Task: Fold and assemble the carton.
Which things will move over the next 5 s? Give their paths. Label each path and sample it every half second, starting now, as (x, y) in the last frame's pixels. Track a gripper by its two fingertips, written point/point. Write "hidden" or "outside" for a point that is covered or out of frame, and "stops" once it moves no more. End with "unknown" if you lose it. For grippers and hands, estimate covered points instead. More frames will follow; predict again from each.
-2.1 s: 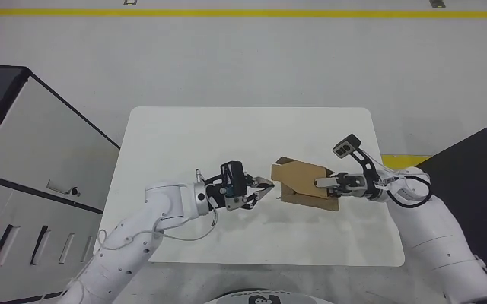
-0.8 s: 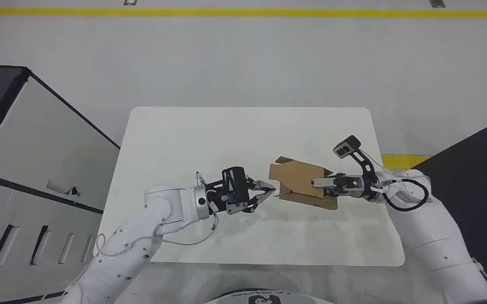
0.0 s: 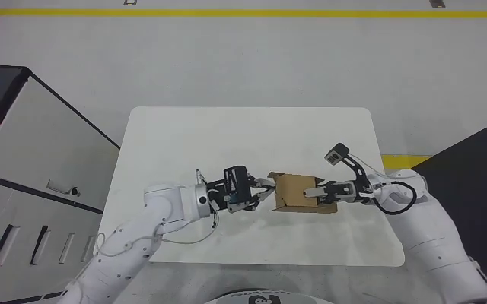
brown cardboard carton: (301, 194) (298, 195) (305, 184) (302, 185) (300, 187) (299, 188) (297, 192) (296, 195) (297, 194) (299, 193) (300, 192)
robot's left gripper: (277, 186)/(277, 186) (289, 191)/(290, 191) (270, 179)/(270, 180) (279, 196)/(279, 197) (281, 196)/(281, 196) (278, 194)/(279, 195) (284, 200)/(284, 201) (286, 198)/(286, 199) (289, 202)/(289, 202) (273, 187)/(273, 187) (263, 177)/(263, 177)
robot's right gripper: (303, 195)/(302, 196) (300, 197)/(300, 197) (311, 185)/(310, 185) (311, 183)/(311, 183) (307, 191)/(306, 191) (307, 193)/(307, 193) (305, 195)/(305, 195) (305, 194)/(305, 194) (302, 197)/(302, 197) (308, 191)/(308, 191) (309, 190)/(309, 191)

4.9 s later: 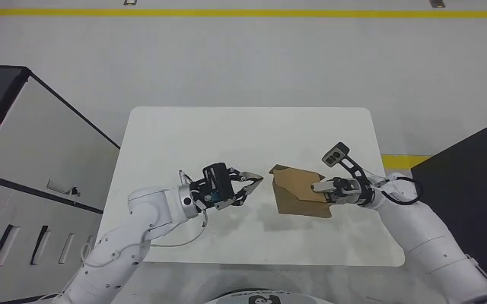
robot's left gripper: (263, 177)/(263, 177) (260, 171)/(260, 172) (261, 166)/(261, 166) (273, 177)/(273, 177) (276, 179)/(276, 180) (274, 178)/(274, 178) (277, 181)/(277, 181) (280, 183)/(280, 184) (278, 182)/(278, 183) (284, 190)/(284, 190) (281, 182)/(281, 183)
robot's right gripper: (309, 190)/(309, 191) (310, 185)/(309, 185) (306, 184)/(306, 184) (305, 185)/(305, 186) (303, 187)/(303, 187) (304, 186)/(303, 186) (302, 186)/(302, 186) (300, 187)/(300, 188) (300, 187)/(300, 188) (298, 189)/(298, 190) (301, 186)/(300, 186)

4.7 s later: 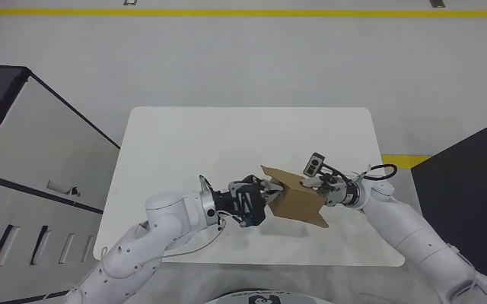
brown cardboard carton: (294, 198) (295, 196) (296, 195) (294, 198) (295, 198) (296, 201) (301, 193) (303, 188) (300, 189) stops
robot's left gripper: (283, 185)/(283, 186) (285, 187)/(285, 187) (279, 180)/(280, 180) (283, 186)/(283, 186) (278, 185)/(278, 185) (286, 192)/(286, 192) (274, 177)/(274, 177) (261, 168)/(262, 168) (255, 168)/(255, 169) (264, 171)/(264, 172) (263, 171)/(263, 172)
robot's right gripper: (299, 187)/(299, 188) (299, 187)/(299, 187) (302, 185)/(301, 185) (300, 188)/(300, 189) (301, 190)/(301, 190) (301, 191)/(301, 191) (308, 186)/(308, 186) (315, 183)/(314, 184) (308, 186)/(308, 186) (305, 193)/(305, 193) (305, 194)/(305, 194)

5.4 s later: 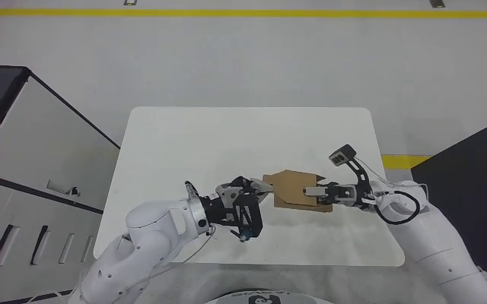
brown cardboard carton: (298, 191) (304, 190) (308, 188) (311, 188) (309, 191) (307, 194) (305, 197) (305, 199) (306, 202) (305, 203) (304, 206)
robot's left gripper: (272, 184)/(272, 184) (275, 184)/(275, 184) (280, 187)/(280, 187) (252, 164)/(252, 165) (255, 167)/(256, 167) (276, 178)/(276, 179) (281, 176)/(281, 176) (285, 181)/(286, 182) (292, 187)/(292, 187) (294, 189)/(294, 189) (294, 194)/(294, 194)
robot's right gripper: (302, 193)/(302, 193) (305, 192)/(305, 192) (308, 190)/(308, 190) (322, 181)/(321, 181) (320, 179)/(320, 179) (314, 186)/(314, 186) (314, 189)/(314, 189) (314, 191)/(313, 192) (313, 194)/(313, 194) (312, 196)/(312, 196) (311, 199)/(311, 200)

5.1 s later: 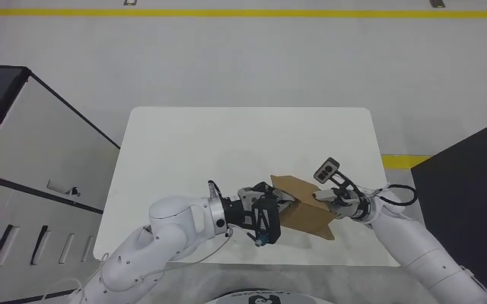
brown cardboard carton: (304, 207) (306, 206) (310, 201) (310, 202) (312, 201) (314, 201) (312, 198) (311, 197) (309, 196) stops
robot's left gripper: (295, 194)/(295, 194) (293, 191)/(293, 191) (285, 179)/(285, 180) (271, 171)/(271, 172) (282, 178)/(282, 178) (287, 182)/(287, 182) (293, 189)/(293, 189) (291, 187)/(291, 187) (289, 185)/(289, 185) (281, 184)/(281, 184) (281, 184)/(281, 184)
robot's right gripper: (311, 199)/(311, 200) (314, 198)/(314, 199) (321, 193)/(320, 193) (319, 198)/(319, 198) (313, 201)/(313, 201) (317, 198)/(316, 199) (320, 194)/(319, 194) (320, 193)/(320, 193) (315, 195)/(315, 196) stops

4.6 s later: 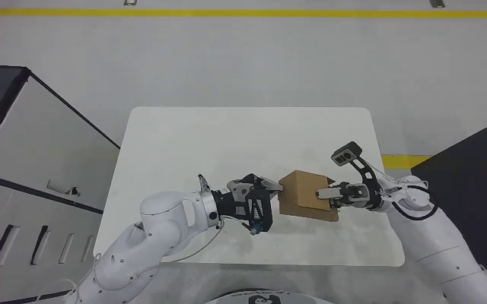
brown cardboard carton: (307, 196) (307, 196) (306, 195) (308, 196) (308, 196) (307, 196) (307, 195) (307, 195) (306, 195) (309, 192) (315, 188)
robot's left gripper: (281, 184)/(281, 184) (281, 184)/(281, 184) (279, 185)/(279, 185) (285, 190)/(285, 190) (288, 191)/(288, 191) (293, 195)/(293, 195) (297, 196)/(297, 196) (299, 196)/(299, 196) (292, 189)/(292, 190) (279, 177)/(280, 191) (257, 154)/(271, 214)
robot's right gripper: (314, 196)/(314, 197) (314, 196)/(314, 197) (314, 196)/(314, 197) (314, 196)/(314, 197) (314, 196)/(314, 197) (314, 196)/(314, 197) (314, 196)/(314, 197) (314, 196)/(314, 197) (314, 196)/(314, 197) (320, 194)/(320, 194) (329, 186)/(329, 186)

